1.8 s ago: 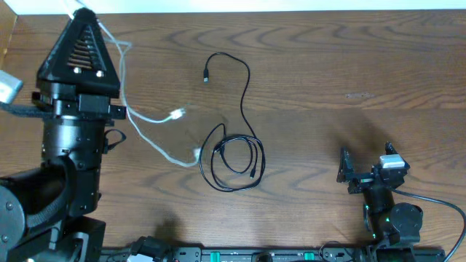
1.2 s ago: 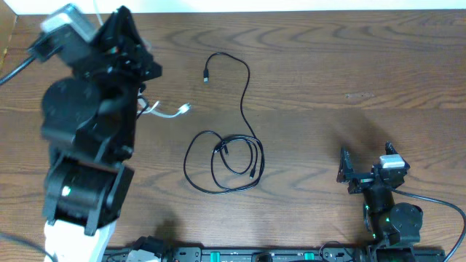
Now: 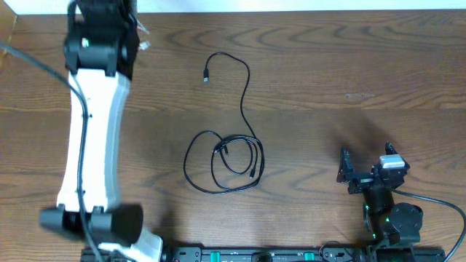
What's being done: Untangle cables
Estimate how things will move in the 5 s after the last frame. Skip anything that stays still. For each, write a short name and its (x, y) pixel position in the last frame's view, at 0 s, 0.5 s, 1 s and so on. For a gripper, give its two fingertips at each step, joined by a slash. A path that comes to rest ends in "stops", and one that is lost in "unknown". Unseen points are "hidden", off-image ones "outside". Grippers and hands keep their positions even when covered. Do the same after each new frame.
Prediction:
white cable: (131, 25) (157, 25) (138, 25) (123, 56) (124, 57) (124, 57) (124, 56) (124, 56) (124, 55) (124, 55) (122, 50)
robot's left gripper: outside outside outside (29, 45)/(63, 28) (97, 46)/(125, 33) (118, 65)/(138, 59) (122, 67)/(130, 65) (118, 70)/(135, 67) (120, 63)/(138, 60) (127, 68)/(133, 67) (113, 45)/(114, 44)

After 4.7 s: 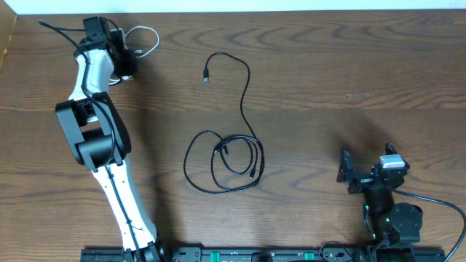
white cable: (124, 55) (121, 47) (119, 39) (117, 34) stops
robot's left gripper: (126, 67)/(128, 66) outside (89, 35)/(122, 30) (151, 39)/(179, 34) (156, 53)/(186, 51) (157, 71)/(186, 68) (180, 74)/(210, 71) (163, 96)/(200, 97) (171, 140)/(205, 137) (183, 163)/(207, 154) (193, 162)/(219, 158)

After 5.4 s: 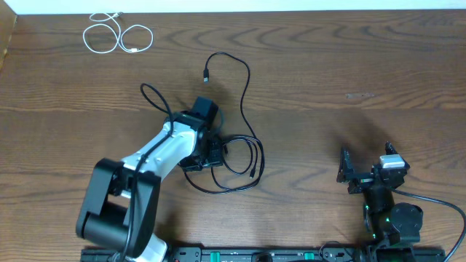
black cable: (234, 125) (233, 125) (230, 109) (204, 96) (192, 97) (203, 106) (210, 116) (215, 135) (222, 142) (222, 151) (222, 154)
black cable: (224, 162) (223, 162) (219, 142) (194, 157) (187, 165) (197, 162) (200, 166) (208, 164) (218, 171) (220, 183) (221, 184)
robot's left gripper: (198, 167)/(217, 164) (210, 166)/(211, 166) (214, 123)/(215, 123) (189, 96)/(190, 97) (162, 75)/(163, 76) (185, 65)/(187, 65) (187, 83)/(188, 83) (183, 95)/(184, 94) (196, 106)/(197, 104) (202, 127)/(203, 126) (205, 128)/(206, 127)
robot's right gripper: (344, 148)/(385, 144) (344, 147)/(385, 144) (344, 148)/(385, 144) (344, 148)/(385, 144) (344, 148)/(385, 144) (337, 148)/(376, 142) (324, 177)/(347, 145) (313, 156)/(336, 139) (281, 162)/(287, 147) (233, 181)/(240, 167) (224, 179)/(230, 169)

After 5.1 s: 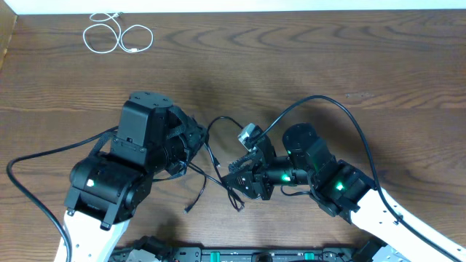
black cable: (222, 154) (221, 157) (221, 157) (221, 157) (221, 157) (221, 157) (221, 156) (217, 162) (217, 161) (217, 150) (227, 116)
black cable: (221, 183) (222, 187) (221, 186) (221, 186) (221, 186) (222, 185) (224, 182) (220, 194) (218, 191) (219, 178) (222, 138)
robot's left gripper: (203, 129)/(204, 128) (192, 127)/(193, 126) (191, 127)/(192, 126) (191, 127)/(192, 126) (191, 127)/(192, 126) (191, 128)/(192, 127) (184, 133)/(185, 132) (176, 133)/(177, 132) (176, 132)/(177, 131) (179, 109)/(179, 108) (217, 83)/(217, 82)
robot's right gripper: (223, 180)/(229, 169) (232, 168)/(241, 157) (226, 186)/(231, 175) (223, 192)/(226, 182) (221, 185)/(223, 180) (222, 182)/(222, 182) (231, 173)/(231, 173) (307, 136)/(307, 136) (296, 155)/(299, 153) (243, 193)/(247, 187) (222, 174)/(236, 165)

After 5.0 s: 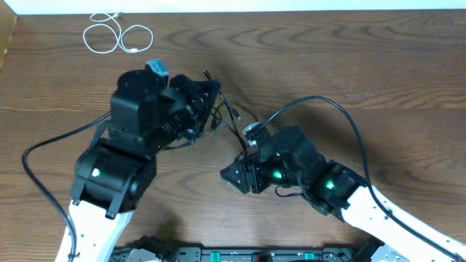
black cable: (227, 116) (218, 116) (189, 146) (188, 143) (185, 142) (184, 143) (181, 145) (182, 146) (188, 165) (187, 179) (166, 167)
black cable: (222, 138) (233, 167) (213, 211) (213, 211) (213, 211) (213, 211) (227, 198) (251, 175) (318, 163) (371, 153) (369, 151)
robot's left gripper: (217, 83)/(217, 82) (197, 106)/(197, 105) (150, 111)/(150, 110) (150, 101)/(150, 100) (143, 103)/(143, 102) (142, 107)/(142, 106) (116, 124)/(117, 122) (95, 145)/(96, 143) (69, 160)/(70, 158) (35, 159)/(35, 157) (97, 108)/(98, 106)
robot's right gripper: (222, 174)/(236, 165) (281, 128)/(293, 131) (259, 139)/(267, 138) (210, 188)/(228, 185) (189, 202)/(207, 201) (188, 211)/(191, 211) (201, 204)/(201, 204) (250, 158)/(250, 158) (389, 107)/(389, 107) (436, 117)/(436, 117) (408, 113)/(409, 114)

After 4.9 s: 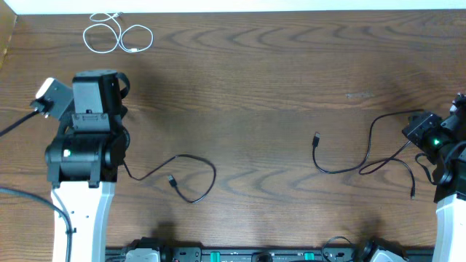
black cable: (164, 171) (173, 153) (180, 161) (186, 170) (191, 177) stops
black cable: (370, 151) (364, 149) (358, 136) (351, 122) (346, 111) stops
robot's left gripper: (89, 110)/(90, 109) (151, 98)/(152, 97) (159, 100)/(160, 99) (171, 102)/(173, 100) (175, 148)/(179, 145) (199, 166)/(227, 165) (208, 176)/(240, 181) (204, 179)/(236, 185) (210, 183)/(238, 190) (215, 180)/(236, 185) (224, 179)/(228, 180)
robot's right gripper: (414, 115)/(414, 115) (352, 112)/(375, 120) (300, 130)/(328, 128) (259, 140)/(281, 129) (269, 126)/(299, 124) (313, 116)/(343, 128) (319, 118)/(351, 129) (321, 118)/(354, 129) (332, 116)/(366, 128) stops

